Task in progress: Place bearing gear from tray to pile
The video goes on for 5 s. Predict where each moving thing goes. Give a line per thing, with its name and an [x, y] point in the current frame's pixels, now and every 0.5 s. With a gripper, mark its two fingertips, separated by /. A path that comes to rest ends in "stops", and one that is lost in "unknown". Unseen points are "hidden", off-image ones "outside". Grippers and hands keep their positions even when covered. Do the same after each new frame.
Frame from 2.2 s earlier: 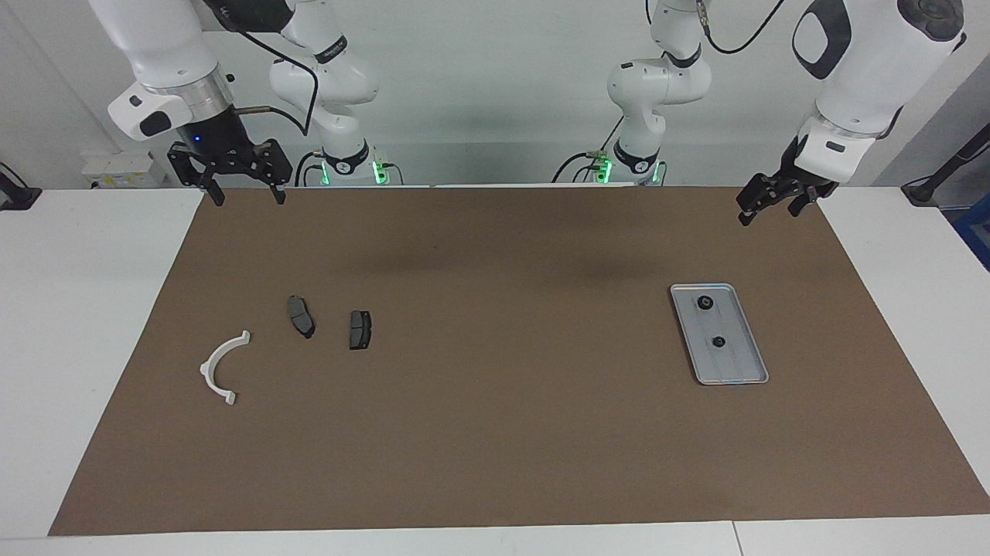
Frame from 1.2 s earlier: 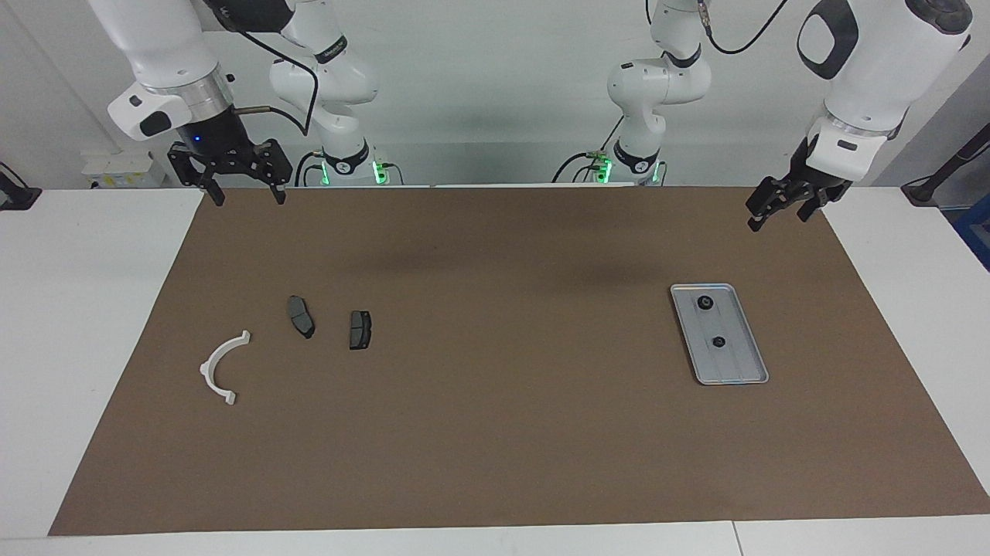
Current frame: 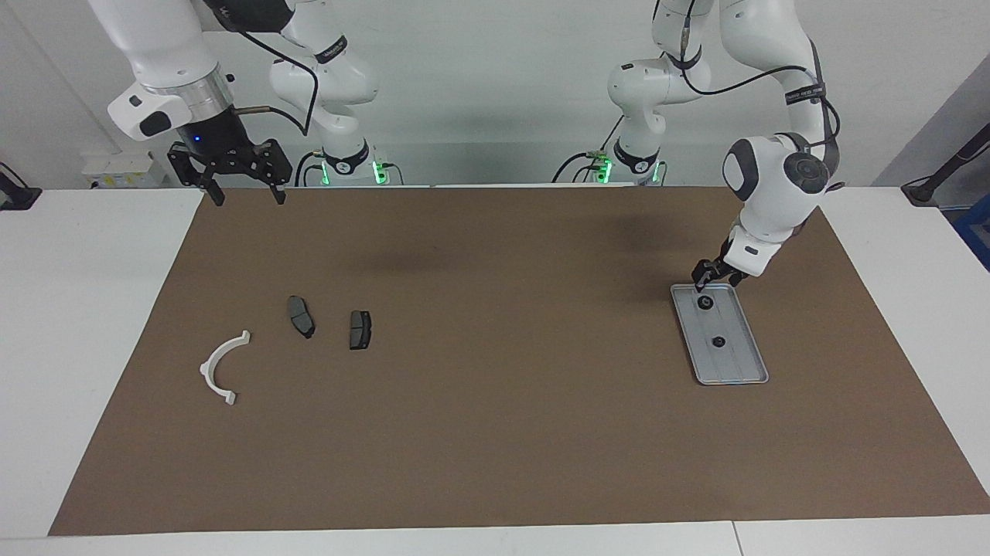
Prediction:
larger black bearing gear: [705, 303] [705, 303] [705, 303] [705, 303] [653, 307] [584, 312] [531, 328] stops
robot's left gripper: [702, 290]/[732, 284] [695, 304]/[724, 298] [694, 307]/[719, 301] [699, 307]/[713, 304] [701, 311]/[714, 307] [597, 320]/[610, 313] [528, 338]/[540, 330] [523, 342]/[534, 334] [537, 343]/[563, 324] [684, 328]/[722, 315] [706, 344]/[745, 336]
robot's right gripper: [223, 202]/[280, 201] [224, 202]/[281, 201] [224, 202]/[281, 201] [224, 202]/[281, 201] [224, 202]/[281, 201] [224, 202]/[281, 201] [225, 202]/[282, 201] [225, 202]/[282, 201] [225, 202]/[282, 201] [292, 195]/[343, 203] [407, 235]/[448, 253]

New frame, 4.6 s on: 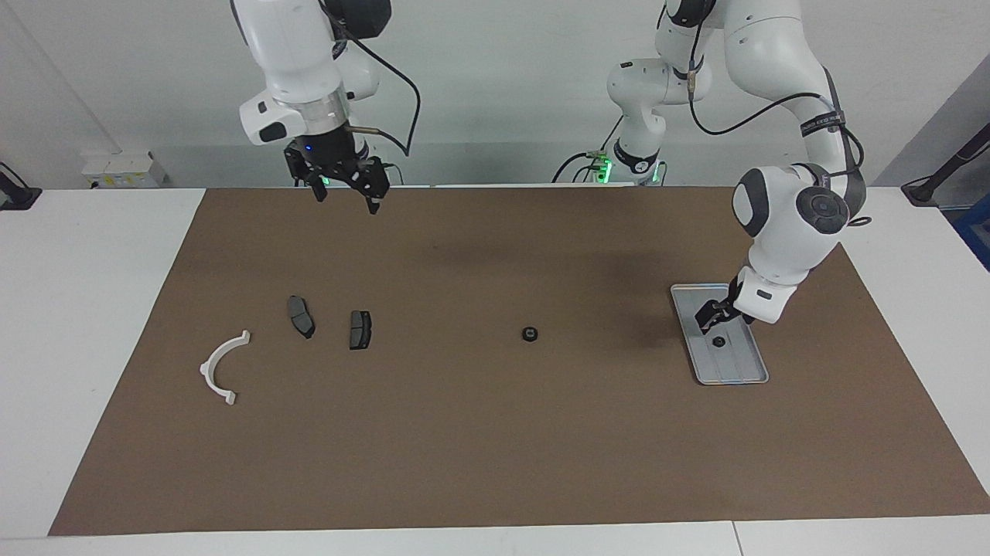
larger black bearing gear: [529, 334] [529, 334] [529, 334] [529, 334] [529, 334] [529, 334] [529, 334] [530, 334] [513, 335] [425, 322] [336, 350]
smaller black bearing gear: [719, 341] [719, 341] [719, 341] [719, 341] [719, 341] [719, 341] [719, 333] [716, 323] [699, 320] [614, 316] [555, 322]
robot's left gripper: [705, 331]/[744, 321] [708, 344]/[747, 336] [708, 342]/[732, 337] [708, 343]/[731, 337] [711, 344]/[730, 339] [713, 345]/[729, 341] [714, 342]/[723, 339] [719, 322]/[729, 319] [700, 323]/[709, 319] [623, 322]/[632, 318] [533, 330]/[541, 326]
robot's right gripper: [323, 199]/[371, 210] [437, 250]/[476, 271] [503, 301]/[537, 325] [509, 322]/[543, 346] [515, 323]/[545, 344] [518, 324]/[549, 344] [522, 327]/[547, 342] [526, 331]/[541, 340] [515, 334]/[528, 342] [422, 314]/[440, 318] [292, 348]/[312, 346]

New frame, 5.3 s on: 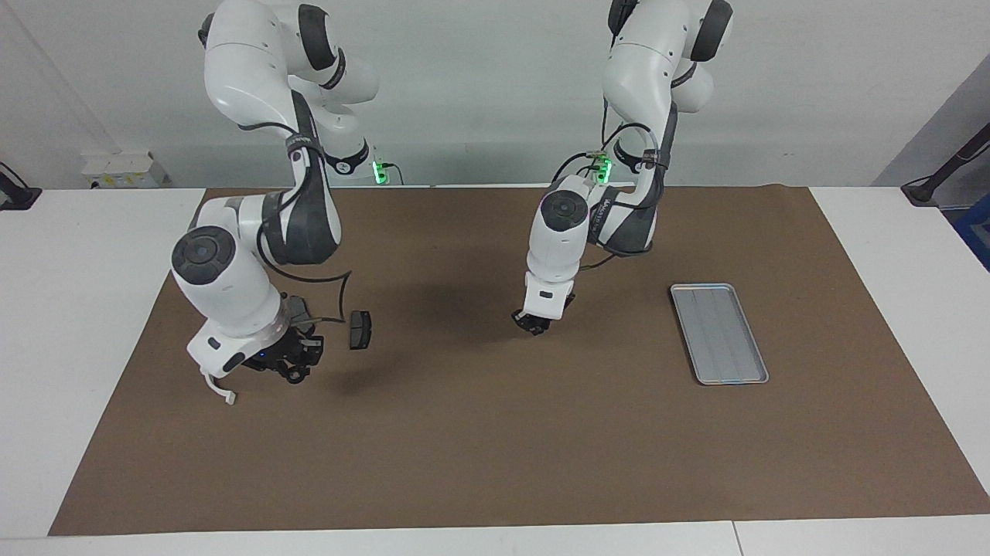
larger black bearing gear: [294, 375] [317, 392] stops
smaller black bearing gear: [534, 327] [526, 327] [527, 327] [527, 327] [527, 327] [527, 327] [527, 327] [527, 327] [527, 328] [512, 330] [394, 344]
robot's left gripper: [535, 334]/[543, 330] [523, 334]/[531, 329] [556, 332]/[583, 313] [747, 217]/[786, 199] [751, 187]/[794, 173] [763, 194]/[809, 183] [755, 189]/[805, 181] [748, 193]/[798, 186] stops
robot's right gripper: [288, 374]/[306, 372] [308, 393]/[325, 391] [312, 395]/[329, 393] [319, 375]/[361, 374] [455, 299]/[497, 315] [507, 300]/[545, 317] [513, 314]/[550, 330] [512, 322]/[545, 337] [523, 329]/[536, 335] [512, 331]/[521, 336] [392, 337]/[405, 338]

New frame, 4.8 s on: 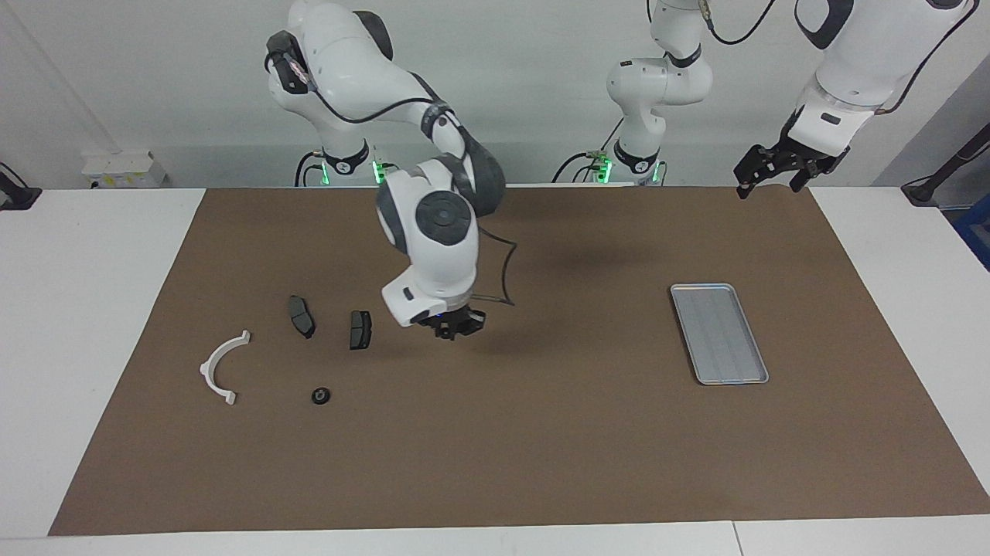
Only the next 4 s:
smaller black bearing gear: [445, 332] [280, 370] [274, 399] [280, 402] stops
robot's right gripper: [445, 334]/[457, 337] [283, 371]/[297, 369] [268, 403]/[281, 401] [276, 407]/[288, 405] [265, 397]/[306, 388] [249, 328]/[306, 316] [236, 277]/[295, 267] [229, 208]/[288, 200] [231, 196]/[288, 191]

